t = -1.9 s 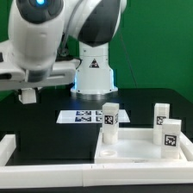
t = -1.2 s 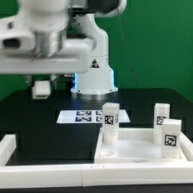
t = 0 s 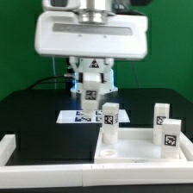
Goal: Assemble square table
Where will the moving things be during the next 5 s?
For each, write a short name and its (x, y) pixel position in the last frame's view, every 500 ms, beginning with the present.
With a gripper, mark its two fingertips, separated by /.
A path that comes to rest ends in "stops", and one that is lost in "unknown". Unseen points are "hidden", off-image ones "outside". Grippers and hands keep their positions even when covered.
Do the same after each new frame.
white table leg with tags: (91, 95) (102, 99) (113, 104) (125, 106) (132, 106) (117, 120) (111, 130) (112, 134) (111, 135) stops
gripper: (82, 81)/(97, 82) (87, 74)/(103, 76) (86, 80)/(102, 81) (131, 90)/(147, 90) (108, 90)/(124, 91) (96, 107)/(112, 107) (101, 117)/(117, 117) (104, 124)/(120, 124) (95, 124)/(128, 124) (94, 124)/(129, 124) (96, 123)/(131, 119)

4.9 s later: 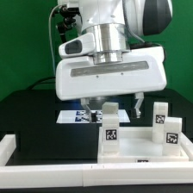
white table leg with tags: (111, 135) (111, 135) (111, 135) (113, 136) (115, 137) (117, 138) stops
white square tabletop: (141, 145) (141, 145) (141, 145) (143, 146) (145, 146) stops
gripper: (97, 122)/(132, 118) (94, 128)/(129, 124) (95, 131)/(130, 126) (105, 129)/(121, 128) (107, 130)/(117, 132) (113, 130)/(116, 133) (109, 130)/(137, 132) (103, 133)/(139, 131) (111, 133)/(127, 132) (112, 132)/(123, 134) (118, 131)/(122, 135)

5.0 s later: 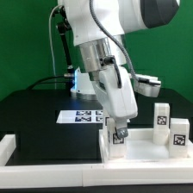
gripper: (118, 131)/(122, 135) (107, 131)/(136, 133) (100, 134)/(136, 131) (101, 135)/(135, 131) (109, 133)/(125, 133) (116, 130)/(124, 133) (125, 131)/(132, 135) (113, 131)/(144, 134) (102, 135)/(138, 133) (100, 136)/(135, 132) (109, 134)/(125, 134)

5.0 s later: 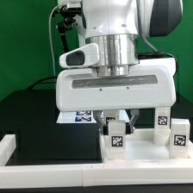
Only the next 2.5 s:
gripper: (109, 134)/(125, 134) (108, 132)/(121, 134) (112, 130)/(118, 134) (116, 132)/(115, 136) (118, 131)/(112, 137) (121, 129)/(109, 140)

